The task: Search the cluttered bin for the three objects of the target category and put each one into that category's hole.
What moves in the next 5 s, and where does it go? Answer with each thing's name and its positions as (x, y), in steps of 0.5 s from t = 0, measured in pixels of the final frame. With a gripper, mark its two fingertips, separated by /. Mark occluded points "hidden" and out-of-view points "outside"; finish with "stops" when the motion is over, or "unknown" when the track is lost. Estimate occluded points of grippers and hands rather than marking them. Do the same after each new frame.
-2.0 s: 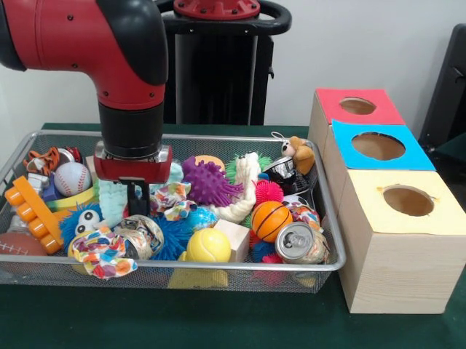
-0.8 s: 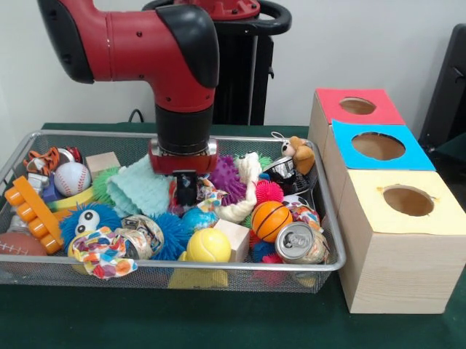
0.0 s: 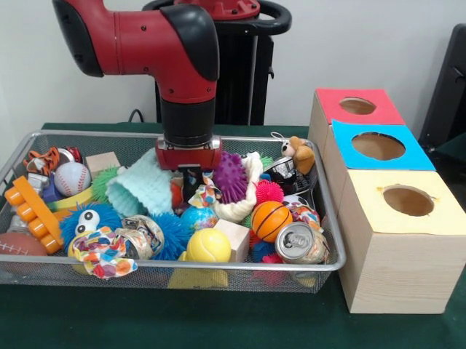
mint green cloth: (143, 185) (142, 185) (143, 185) (143, 185) (139, 185) (135, 184) (134, 183) (134, 183) (135, 182) stops
purple spiky toy: (228, 177) (228, 176) (230, 176) (231, 177) (225, 176) (218, 175) (214, 174) (210, 174) (201, 173) (195, 172) (195, 172)
multicolored dotted cloth: (204, 192) (197, 191) (197, 191) (198, 192) (191, 191) (183, 189) (180, 188) (176, 187) (168, 180) (162, 173) (163, 172)
cream cloth: (243, 193) (243, 193) (244, 193) (245, 193) (242, 193) (239, 193) (236, 192) (234, 192) (225, 193) (218, 194) (218, 194)
blue globe ball: (199, 222) (197, 220) (197, 220) (198, 220) (197, 220) (196, 219) (194, 218) (191, 218) (185, 218) (180, 217) (179, 217)
green spiky toy with eyes: (114, 188) (114, 188) (114, 188) (114, 188) (112, 188) (111, 188) (110, 188) (109, 188) (106, 187) stops
red ball: (173, 195) (171, 193) (170, 192) (171, 193) (167, 193) (163, 194) hidden hidden hidden hidden hidden
clear plastic bottle: hidden (172, 175) (174, 174) (176, 174) (170, 174) (163, 173) (158, 171) (157, 170) hidden (125, 160) (126, 160)
gripper: (191, 201)/(191, 201) (189, 198)/(189, 198) (194, 198)/(194, 198) (196, 199)/(196, 199) (185, 198)/(185, 198) (177, 195)/(177, 195) (173, 194)/(173, 194) (168, 191)/(168, 191) (147, 185)/(147, 185) (146, 185)/(145, 185) (149, 181)/(149, 181)

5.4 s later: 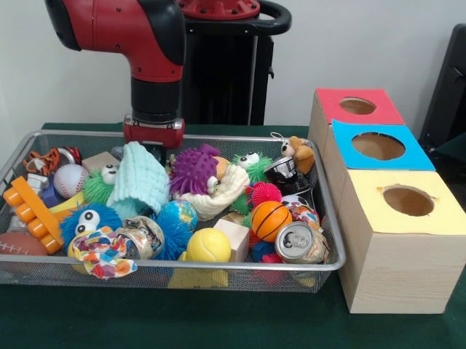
gripper: (155, 178)/(152, 178) (153, 173)/(153, 173) (155, 162)/(155, 162) (161, 148)/(159, 148) (176, 149)/(152, 148) (175, 147)/(150, 146) (164, 136)/(139, 133) (155, 147)/(128, 144) (155, 174)/(127, 172) (148, 198)/(121, 196) (143, 201)/(115, 198)

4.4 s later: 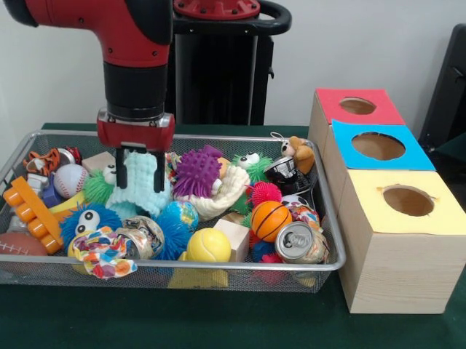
mint green cloth: (140, 180) (140, 180) (140, 180) (140, 180) (141, 181) (147, 179) (151, 178) (151, 178) (152, 177) (148, 168) (136, 149)
gripper: (150, 192)/(123, 189) (144, 203)/(116, 201) (133, 189)/(105, 185) (116, 184)/(88, 181) (118, 190)/(93, 187) (137, 180)/(113, 178) (146, 168)/(123, 167) (145, 166)/(145, 166) (152, 164)/(152, 164) (143, 142)/(143, 142) (120, 105)/(120, 105)

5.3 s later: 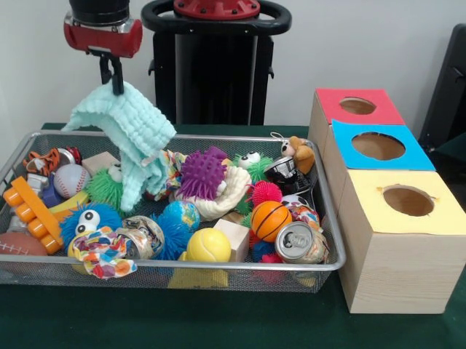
mint green cloth: (129, 136) (124, 130) (111, 111) (100, 101) (96, 107) (98, 119) (93, 122) (70, 129) (39, 142) (54, 187) (58, 196)
gripper: (111, 93)/(111, 93) (107, 88)/(107, 88) (98, 68)/(98, 68) (85, 47)/(85, 47) (80, 53)/(80, 53) (85, 71)/(85, 71) (84, 84)/(84, 84) (53, 91)/(53, 91) (18, 98)/(18, 98) (25, 105)/outside (24, 105)/outside

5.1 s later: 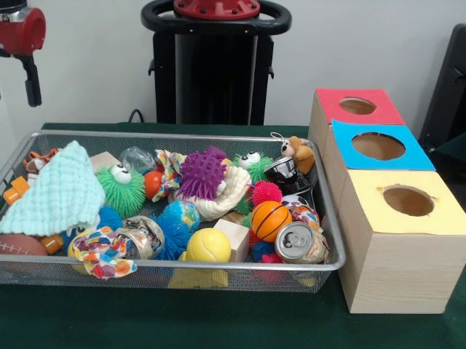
gripper: (25, 103)/outside (55, 94)/(24, 91) (97, 99)/(67, 99) (124, 108)/(95, 108) (134, 119)/(106, 120) (146, 139)/(119, 140) (166, 156)/(141, 158) (165, 159)/(141, 161) (143, 153)/(119, 153) (128, 147)/(104, 146) (128, 147)/(104, 146)

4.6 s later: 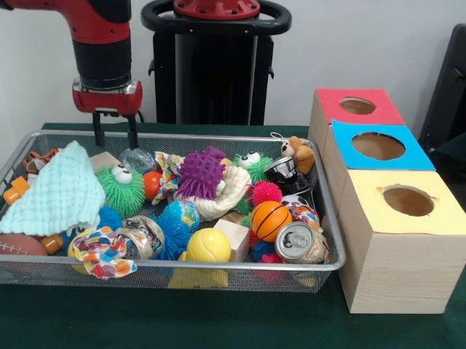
clear plastic bottle: (139, 162) (139, 162) (149, 167) (154, 170) (147, 172) stops
gripper: (127, 147)/(103, 146) (130, 147)/(107, 146) (140, 153)/(117, 152) (150, 158)/(128, 158) (152, 157)/(129, 157) (151, 151)/(128, 150) (154, 147)/(130, 146) (145, 142)/(121, 140) (138, 135)/(114, 133) stops

